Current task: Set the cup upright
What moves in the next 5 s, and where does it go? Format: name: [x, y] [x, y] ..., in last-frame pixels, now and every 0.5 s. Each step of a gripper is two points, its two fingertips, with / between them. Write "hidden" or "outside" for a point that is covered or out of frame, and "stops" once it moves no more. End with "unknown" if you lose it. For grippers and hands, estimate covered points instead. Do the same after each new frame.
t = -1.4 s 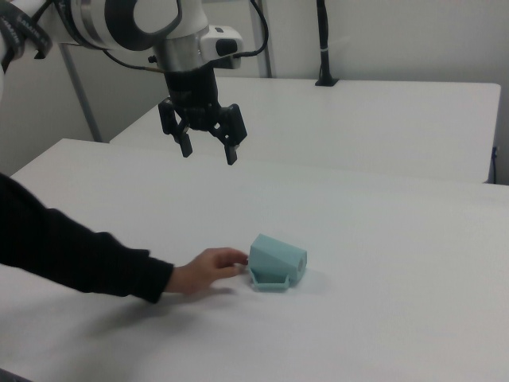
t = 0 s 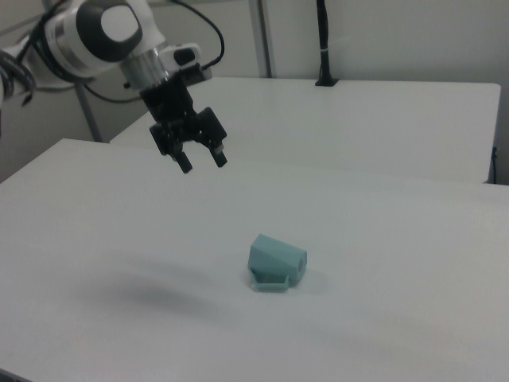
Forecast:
teal hexagonal mug: [276, 262] [276, 262] [276, 262] [276, 262] [276, 262] [276, 262] [277, 262] [278, 261] [278, 261] [277, 255] [274, 244]
gripper: [222, 163]/[190, 169] [234, 187]/[212, 203] [237, 202]/[217, 223] [242, 214]/[224, 236] [254, 226]/[239, 248] [271, 230]/[255, 251] [279, 237]/[264, 256] [281, 245]/[276, 250] [282, 243]/[280, 247] [283, 241]/[281, 244] [280, 234]/[278, 236]

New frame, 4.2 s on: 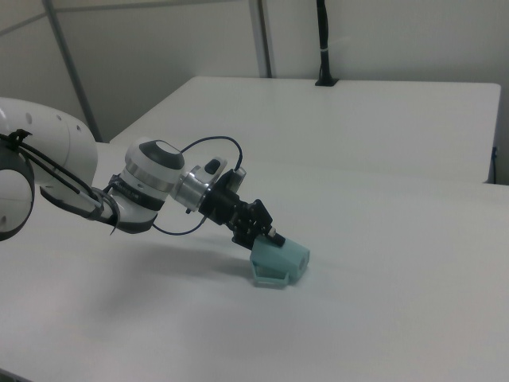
teal hexagonal mug: [278, 261] [276, 250] [270, 237] [249, 219] [230, 215] [213, 218] [196, 221] [196, 228] stops
gripper: [282, 243]/[280, 246] [283, 240]/[280, 243] [277, 222]/[276, 222] [266, 208]/[265, 208] [226, 188]/[225, 187] [204, 204]/[203, 203] [208, 220]/[207, 219] [208, 229]/[207, 228] [209, 233]/[206, 231] [215, 230]/[195, 218] [218, 183]/[192, 171]

